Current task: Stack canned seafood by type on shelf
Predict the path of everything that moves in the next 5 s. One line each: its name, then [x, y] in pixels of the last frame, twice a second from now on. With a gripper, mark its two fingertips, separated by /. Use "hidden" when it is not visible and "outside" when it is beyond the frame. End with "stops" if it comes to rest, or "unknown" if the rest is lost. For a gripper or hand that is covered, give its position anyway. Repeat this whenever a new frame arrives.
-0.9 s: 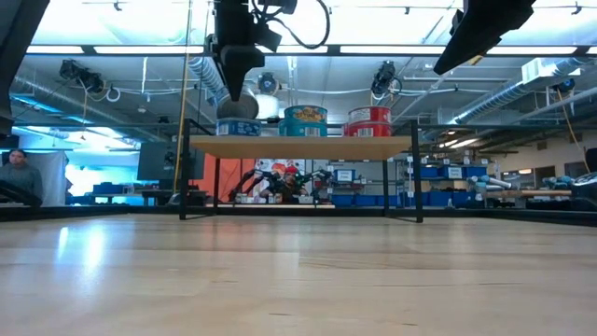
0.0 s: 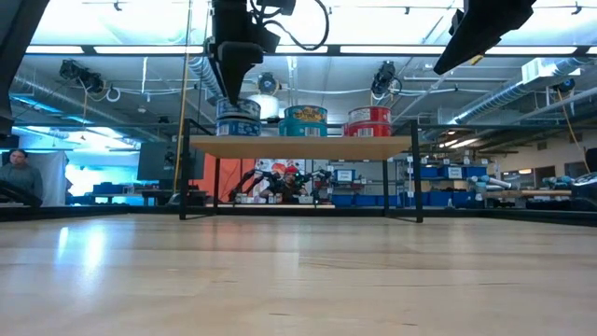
robot's left gripper: [227, 98]/[233, 104] [227, 93]/[236, 100] [266, 100]/[271, 100] [270, 114]/[270, 114] [271, 116]/[272, 116] [283, 110]/[283, 111] [309, 80]/[309, 79] [270, 46]/[270, 46] [220, 47]/[220, 47] [208, 60]/[208, 59] [195, 67]/[195, 67]
robot's right gripper: [440, 69]/[437, 73] [440, 69]/[437, 73] [441, 71]/[438, 74] [444, 75]/[443, 78] [443, 76]/[442, 78] [443, 76]/[442, 78] [433, 72]/[433, 72] [400, 67]/[400, 67] [401, 88]/[401, 88] [400, 91]/[401, 92] [393, 74]/[393, 74]

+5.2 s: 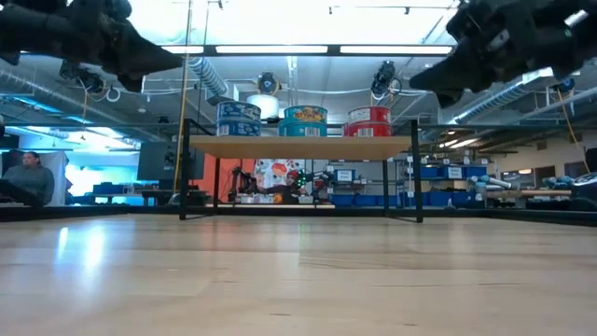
robot's left gripper: [184, 62]/[184, 62] [166, 72]/[166, 72] [156, 89]/[156, 89] [164, 100]/[164, 100] [163, 103]/[163, 103] [168, 107]/[167, 107] stops
robot's right gripper: [407, 82]/[407, 82] [428, 96]/[428, 96] [442, 108]/[442, 108] [453, 104]/[453, 104] [453, 111]/[453, 112] [451, 114]/[451, 115] stops

